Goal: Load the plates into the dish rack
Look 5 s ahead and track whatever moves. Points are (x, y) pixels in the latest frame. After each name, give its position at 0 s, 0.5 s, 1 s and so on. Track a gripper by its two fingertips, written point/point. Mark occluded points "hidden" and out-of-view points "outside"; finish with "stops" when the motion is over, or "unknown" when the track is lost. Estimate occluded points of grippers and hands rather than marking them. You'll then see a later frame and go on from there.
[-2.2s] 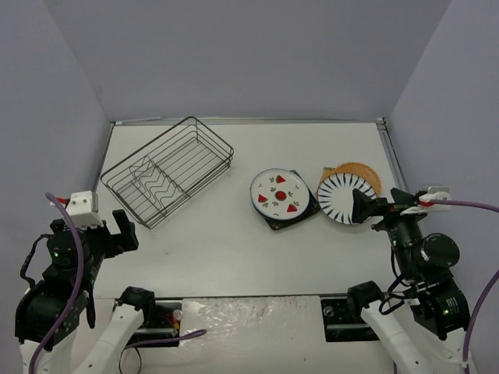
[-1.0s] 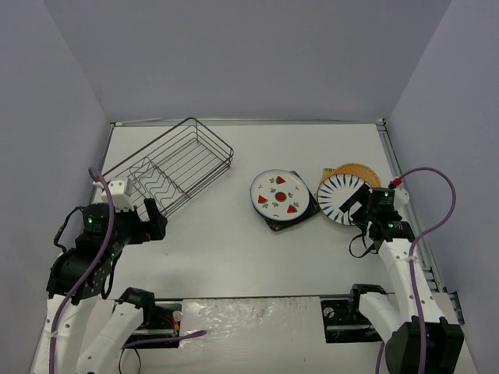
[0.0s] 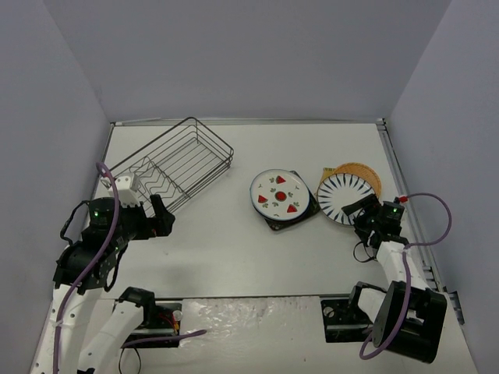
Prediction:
white plate with blue stripes: (347, 199) (347, 199) (347, 199) (347, 198) (346, 194) (344, 190) (335, 164) (304, 151) (274, 157) (259, 161) (257, 162)
robot's left gripper: (142, 218)/(173, 215) (144, 218)/(174, 215) (144, 218)/(175, 215) (145, 218)/(175, 215) (148, 219)/(178, 215) (151, 219)/(180, 216) (158, 213)/(186, 207) (186, 182)/(207, 173) (222, 167)/(242, 161) (234, 168)/(250, 161) (238, 166)/(242, 164)
robot's right gripper: (344, 208)/(356, 229) (342, 206)/(352, 226) (342, 209)/(350, 225) (344, 210)/(349, 222) (346, 213)/(348, 217) (346, 208)/(347, 211) (350, 181)/(351, 183) (312, 169)/(312, 171) (284, 174)/(285, 176) (275, 175)/(275, 176) (275, 176)/(275, 177)

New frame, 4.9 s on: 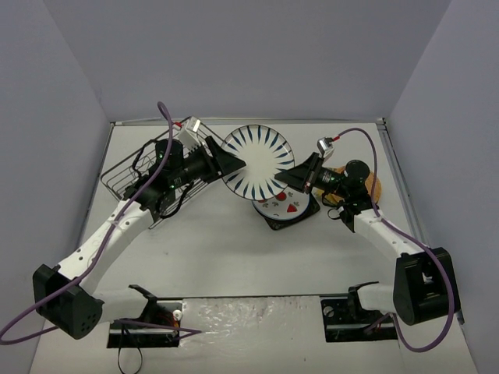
white plate with blue stripes: (257, 162) (254, 168) (220, 162) (164, 143) (142, 142) (137, 146) (141, 154) (143, 164) (141, 165) stops
robot's left gripper: (237, 167)/(245, 163) (236, 167)/(239, 166) (219, 167)/(222, 167) (151, 141)/(155, 142) (132, 135)/(135, 137) (128, 137)/(131, 140) (132, 148)/(135, 151) (135, 156)/(137, 158) (133, 152)/(140, 159) (118, 144)/(140, 158) (92, 140)/(125, 144)
robot's right gripper: (275, 175)/(275, 177) (274, 176)/(275, 179) (280, 178)/(289, 184) (287, 183)/(301, 187) (283, 186)/(297, 191) (282, 185)/(296, 190) (282, 185)/(296, 190) (282, 185)/(296, 190) (283, 185)/(297, 190) (287, 186)/(304, 192) (296, 188)/(313, 196)

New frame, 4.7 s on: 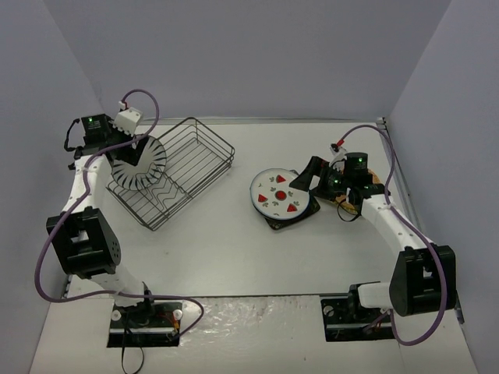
white watermelon pattern plate: (280, 194) (280, 194) (280, 194) (280, 195) (281, 196) (287, 196) (305, 196) stops
robot's left gripper: (112, 142)/(138, 155) (84, 144)/(119, 140) (127, 162)/(159, 156) (142, 173)/(173, 167) (146, 174)/(176, 168) (148, 175)/(178, 170) (150, 175)/(179, 170) stops
robot's right gripper: (290, 185)/(309, 192) (300, 190)/(311, 196) (302, 201)/(310, 206) (305, 205)/(309, 207) (308, 205)/(310, 206) (313, 203)/(315, 203) (332, 202)/(334, 203) (332, 209)/(334, 210) (320, 205)/(333, 215) (316, 206)/(326, 217) (317, 201)/(324, 209)

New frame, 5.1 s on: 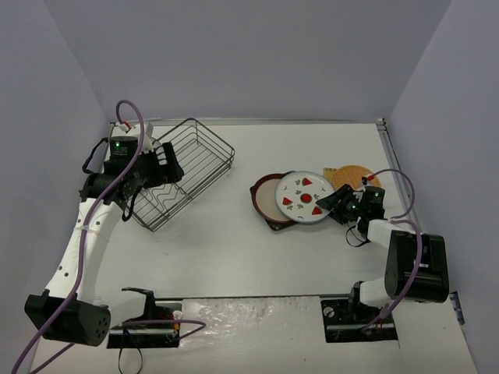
white watermelon pattern plate: (306, 197) (304, 194) (298, 172) (277, 162) (270, 163) (269, 162) (267, 165) (232, 151) (177, 142) (149, 151) (145, 160)
robot's left gripper: (154, 177)/(183, 172) (158, 180)/(186, 175) (184, 172)/(209, 166) (226, 168)/(248, 163) (241, 160)/(251, 156) (247, 164)/(255, 159) (251, 162)/(254, 160) (235, 158)/(238, 157) (159, 132)/(163, 133) (141, 142)/(144, 145) (139, 145)/(142, 148)
robot's right gripper: (318, 202)/(324, 209) (322, 200)/(323, 202) (320, 184)/(321, 186) (294, 170)/(294, 171) (290, 169)/(291, 170) (290, 167)/(290, 168) (289, 167)/(289, 170) (285, 167)/(295, 174) (290, 176)/(307, 182) (290, 177)/(308, 183) (289, 181)/(306, 186)

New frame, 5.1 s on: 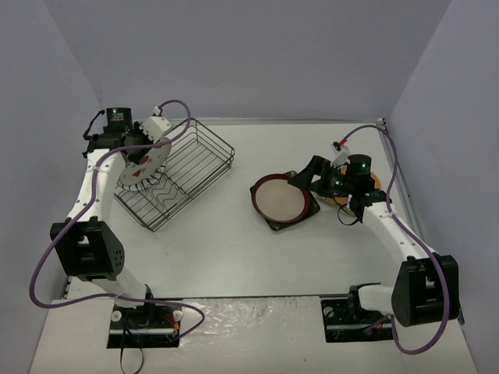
beige plate with dark red rim: (280, 198) (280, 198) (280, 198) (280, 198) (280, 198) (280, 198) (275, 197) (282, 199) (294, 206) (294, 208) (290, 208)
robot's left gripper: (139, 150)/(142, 153) (140, 160)/(143, 163) (132, 149)/(146, 160) (118, 141)/(145, 154) (114, 140)/(147, 138) (151, 161)/(180, 157) (190, 179)/(214, 172) (206, 186)/(230, 179) stops
robot's right gripper: (289, 181)/(306, 186) (289, 181)/(306, 186) (291, 183)/(310, 190) (299, 186)/(319, 196) (296, 200)/(312, 208) (299, 204)/(306, 208) (300, 204)/(302, 205) (310, 200)/(311, 202) (320, 211)/(322, 212) (320, 211)/(322, 213) (313, 206)/(324, 216)

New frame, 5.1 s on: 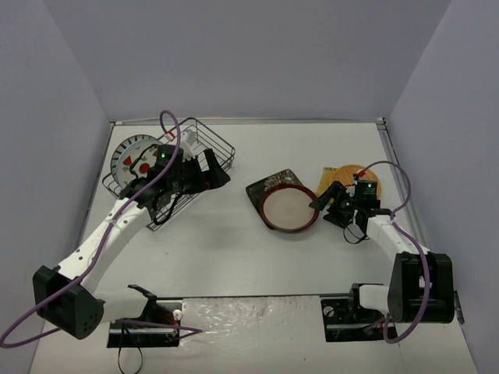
beige plate with dark red rim: (289, 208) (289, 208) (289, 208) (289, 207) (289, 206) (290, 203) (283, 170) (271, 161) (270, 159) (269, 157) (268, 163)
robot's left gripper: (204, 184)/(229, 178) (203, 186)/(229, 181) (203, 187)/(228, 181) (203, 187)/(228, 181) (203, 187)/(228, 182) (206, 186)/(230, 181) (226, 174)/(247, 165) (239, 166)/(255, 155) (247, 161)/(257, 152) (250, 159)/(253, 157) (243, 164)/(246, 163)
robot's right gripper: (311, 205)/(324, 216) (303, 209)/(314, 222) (298, 211)/(307, 222) (299, 216)/(303, 222) (301, 214)/(303, 218) (301, 209)/(303, 212) (293, 181)/(294, 184) (285, 173)/(285, 175) (283, 168)/(283, 170) (283, 167)/(283, 170) (280, 168)/(285, 178)

